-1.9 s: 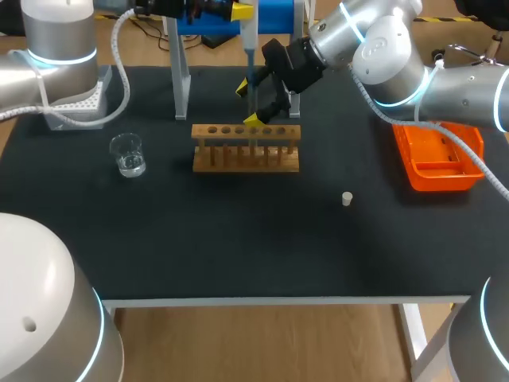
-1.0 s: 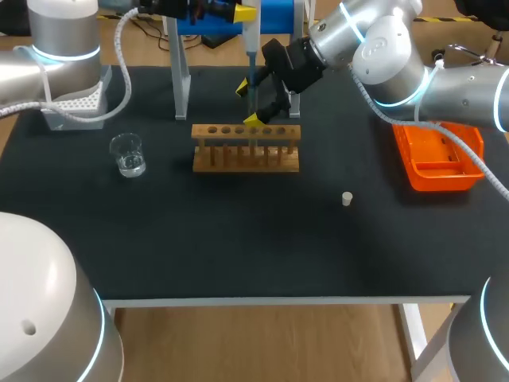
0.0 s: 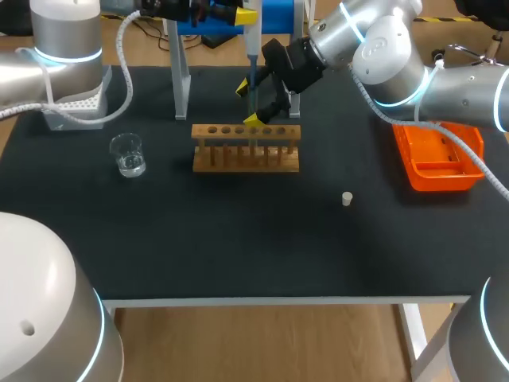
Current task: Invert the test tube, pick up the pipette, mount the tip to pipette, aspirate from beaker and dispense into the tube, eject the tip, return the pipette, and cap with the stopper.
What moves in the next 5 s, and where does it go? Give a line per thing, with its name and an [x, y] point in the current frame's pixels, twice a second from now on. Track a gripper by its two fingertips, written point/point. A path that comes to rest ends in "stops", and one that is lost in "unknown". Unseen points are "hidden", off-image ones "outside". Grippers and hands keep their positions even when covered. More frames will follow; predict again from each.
robot's right gripper: [243, 124]/[236, 98] [243, 124]/[236, 97] [261, 108]/[256, 81] [291, 79]/[288, 50] [310, 71]/[308, 42] [309, 37]/[308, 7] outside outside outside outside outside

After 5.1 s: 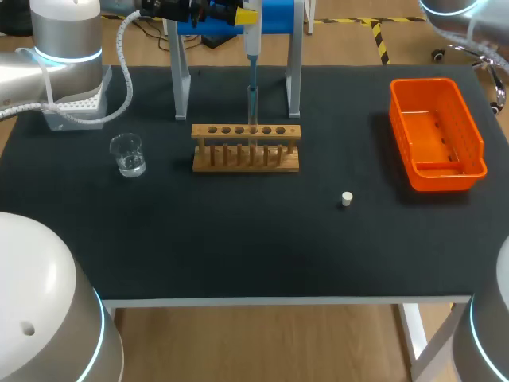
robot's right gripper: outside outside outside outside outside outside [300, 14]/outside [297, 80]/[294, 49] [276, 106]/[272, 78] [262, 122]/[259, 94] [259, 124]/[256, 97]

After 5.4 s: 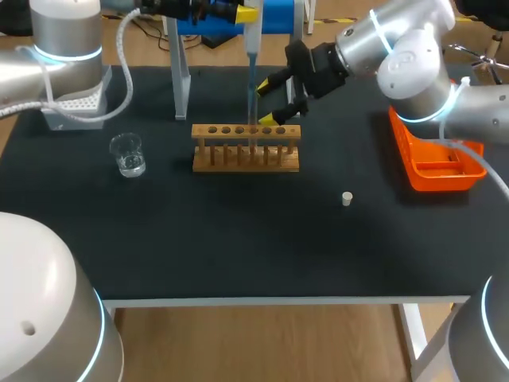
white and blue pipette: [253, 30] [255, 21] [258, 12] [257, 6] [250, 4] [251, 38] [253, 77] [253, 92] [252, 102] stops
robot's left gripper: [259, 4]/[258, 11] outside/[262, 2] outside outside outside [260, 13]/[260, 23] [264, 55]/[262, 65] [255, 77]/[254, 87] [258, 80]/[258, 89] stops
robot's right gripper: [259, 124]/[256, 97] [259, 124]/[256, 97] [258, 124]/[255, 97] [258, 123]/[255, 97] [258, 124]/[255, 97] [258, 124]/[255, 97] [258, 123]/[255, 97] [258, 123]/[255, 97] [258, 123]/[255, 97] [258, 123]/[255, 97] [290, 120]/[288, 92]

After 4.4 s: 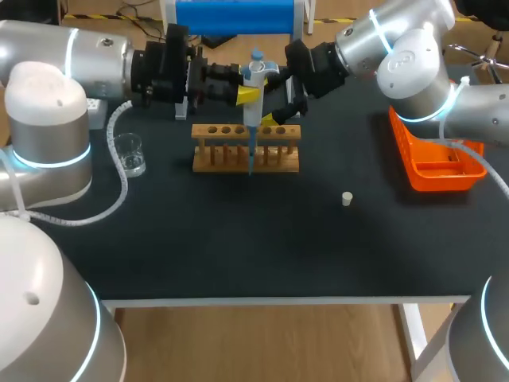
robot's right gripper: [258, 123]/[255, 97] [281, 121]/[279, 93] [323, 126]/[319, 97] [330, 129]/[325, 99] [326, 138]/[317, 105] [300, 143]/[295, 107] [268, 125]/[265, 92] [246, 116]/[244, 84] [237, 115]/[236, 84] [235, 110]/[235, 92] [237, 108]/[237, 99]

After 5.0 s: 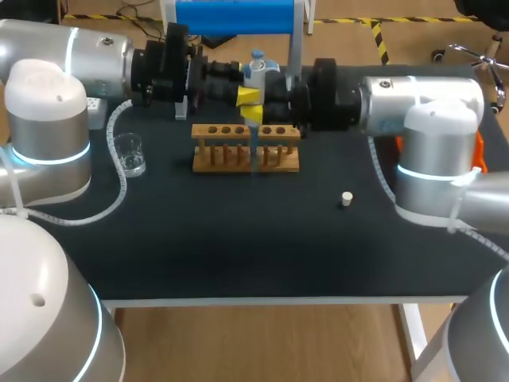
white and blue pipette: [254, 103] [282, 102] [339, 84] [397, 66] [437, 65] [468, 70] [474, 78] stops
robot's left gripper: [260, 79]/[260, 91] [260, 68]/[260, 103] [260, 68]/[260, 103] [260, 68]/[260, 103] [260, 68]/[260, 103] [260, 68]/[260, 103] [260, 68]/[260, 103] [260, 68]/[260, 103] [260, 68]/[260, 103] [289, 49]/[292, 82] [353, 17]/[361, 45]
robot's right gripper: [237, 108]/[237, 99] [265, 108]/[264, 100] [324, 88]/[321, 80] [384, 70]/[381, 62] [429, 62]/[425, 55] [457, 75]/[452, 68] [462, 85]/[457, 77] stops

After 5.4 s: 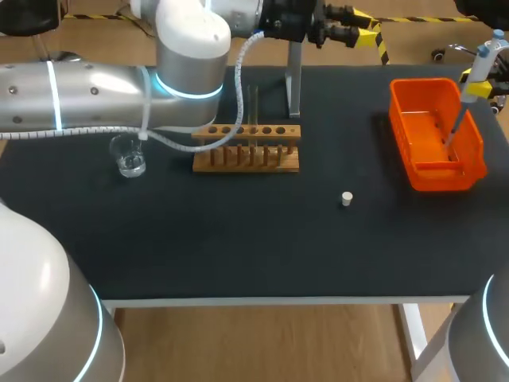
robot's left gripper: [372, 22]/[376, 35] [385, 23]/[385, 23] [424, 22]/[424, 22] [429, 22]/[429, 22] [460, 35]/[460, 35] [487, 28]/[487, 28] [487, 34]/[487, 34] [490, 39]/[490, 39] [491, 45]/[491, 45] [489, 48]/[489, 48] [488, 50]/[488, 50]

